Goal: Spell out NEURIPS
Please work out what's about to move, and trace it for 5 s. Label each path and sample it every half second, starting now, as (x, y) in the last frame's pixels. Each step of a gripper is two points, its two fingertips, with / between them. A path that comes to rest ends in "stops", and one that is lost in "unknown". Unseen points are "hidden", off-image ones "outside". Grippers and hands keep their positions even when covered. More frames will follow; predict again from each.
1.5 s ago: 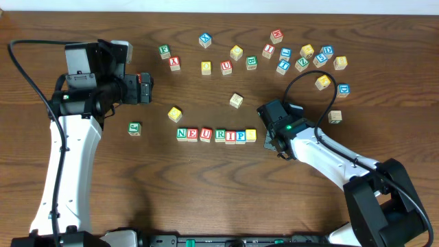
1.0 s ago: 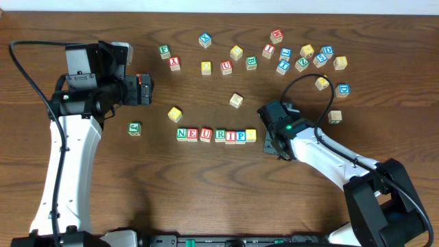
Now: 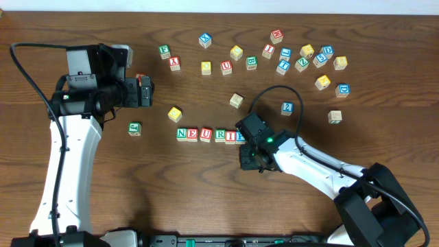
robot's right gripper: (246, 161)/(257, 161) (237, 154)/(248, 154) (236, 153)/(247, 152) (231, 156)/(243, 155) (232, 154)/(242, 154) (232, 152)/(243, 152) (229, 152)/(240, 152) (229, 150)/(240, 150) (230, 148)/(240, 148) (230, 148)/(240, 148) (227, 153)/(237, 152)

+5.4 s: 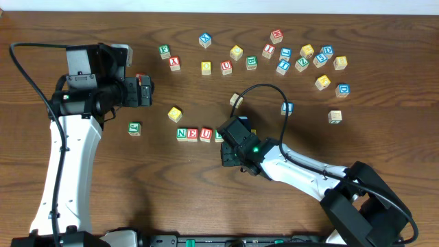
robot's right gripper: (226, 153)/(236, 153) (220, 154)/(230, 153) (219, 153)/(229, 152) (219, 152)/(229, 151) (219, 152)/(229, 151) (219, 151)/(228, 150) stops

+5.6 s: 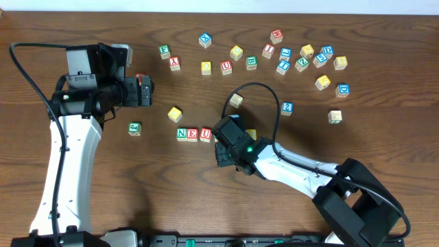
robot's right gripper: (221, 152)/(230, 151) (224, 155)/(233, 154) (227, 153)/(236, 153) (228, 150)/(237, 149) (227, 147)/(236, 147) stops

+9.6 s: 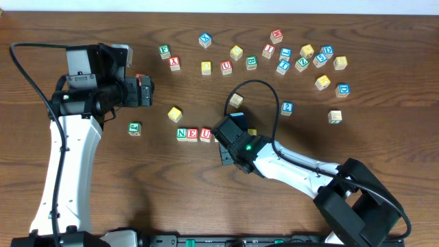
robot's left gripper: (117, 83)/(151, 86) (117, 83)/(151, 86) (117, 83)/(151, 86) (117, 83)/(151, 86) (117, 83)/(152, 86) (117, 83)/(152, 86) (117, 83)/(152, 86) (128, 107)/(155, 107) (139, 121)/(157, 120) (138, 122)/(157, 123) (140, 130)/(158, 131)
robot's right gripper: (229, 149)/(238, 148) (229, 147)/(237, 146) (228, 147)/(237, 145) (228, 147)/(236, 145) (231, 155)/(240, 154) (242, 153)/(250, 152) (250, 137)/(273, 138) (276, 109)/(304, 116) (284, 106)/(312, 113) (289, 104)/(318, 112) (289, 104)/(317, 111)

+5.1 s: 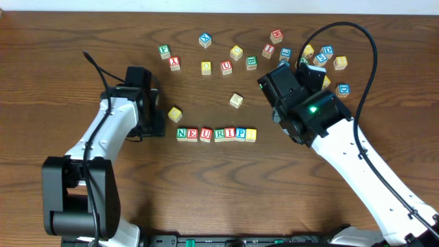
robot's left gripper: (143, 131)/(161, 132) (153, 133)/(171, 135) (154, 132)/(172, 134) (154, 134)/(172, 136) (155, 134)/(172, 136) (157, 134)/(174, 136) (158, 134)/(176, 136) (162, 134)/(179, 137) (164, 134)/(181, 137) (165, 134)/(182, 137) (157, 132)/(174, 134)

